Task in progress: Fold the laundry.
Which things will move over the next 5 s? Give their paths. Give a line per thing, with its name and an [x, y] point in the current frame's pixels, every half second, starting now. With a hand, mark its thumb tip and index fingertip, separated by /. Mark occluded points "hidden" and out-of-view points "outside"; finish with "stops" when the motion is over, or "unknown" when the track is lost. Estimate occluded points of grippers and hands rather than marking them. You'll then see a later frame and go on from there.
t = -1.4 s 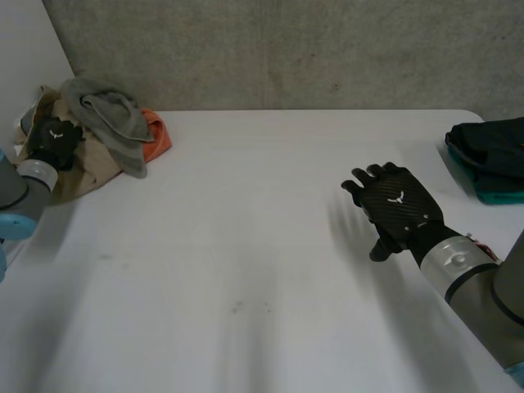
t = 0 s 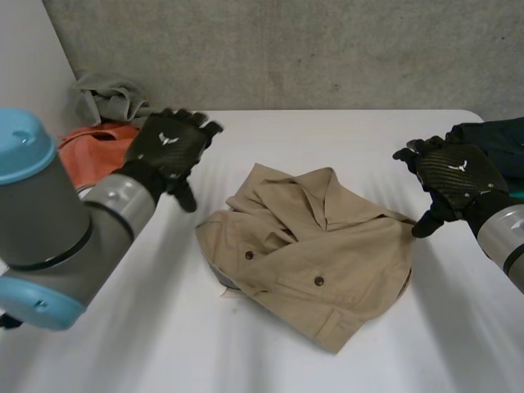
khaki shorts: [309, 250] [300, 235] [290, 220] [283, 209] [287, 211] [290, 213] [292, 214] [288, 210] [284, 206] [280, 205] [279, 209]
left robot hand: [191, 209]/[220, 128] [252, 221]/[292, 139] [313, 233]/[365, 151] [352, 243]/[410, 163] [303, 244]/[345, 177] [254, 245]/[280, 190] [214, 245]/[228, 200] [208, 245]/[227, 196] [202, 244]/[227, 192] [187, 249]/[211, 198] [176, 267]/[184, 224]
right robot hand: [416, 233]/[395, 156] [420, 237]/[404, 160] [424, 240]/[413, 163] [420, 243]/[413, 167] [383, 244]/[373, 177] [346, 245]/[333, 186] [320, 247]/[304, 195] [337, 253]/[321, 206] [354, 259]/[338, 216] [371, 263]/[356, 225] [379, 263]/[369, 227]

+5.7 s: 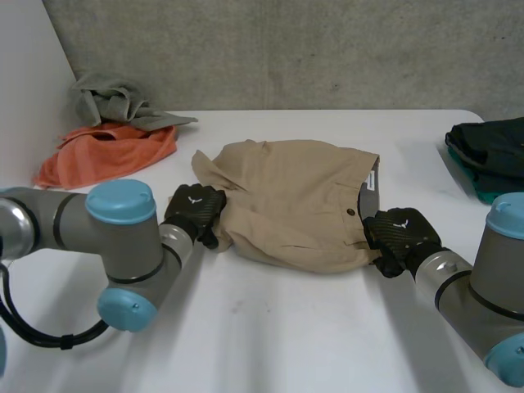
khaki shorts: [287, 205] [287, 221] [291, 244] [291, 239] [274, 82] [266, 160] [262, 250] [259, 253] [256, 256] stops
left robot hand: [215, 245]/[224, 206] [177, 274]/[196, 236] [169, 282]/[195, 244] [177, 271]/[199, 235] [136, 7]/[143, 0] [162, 185]/[174, 147] [151, 338]/[178, 303] [155, 292]/[175, 262] [158, 245]/[172, 220] [162, 219]/[172, 197] [167, 275]/[181, 246]
right robot hand: [377, 264]/[366, 229] [397, 264]/[373, 228] [402, 303]/[369, 252] [392, 282]/[365, 239] [396, 28]/[385, 4] [357, 166]/[334, 124] [388, 299]/[356, 260] [386, 300]/[355, 262] [384, 301]/[354, 264] stops

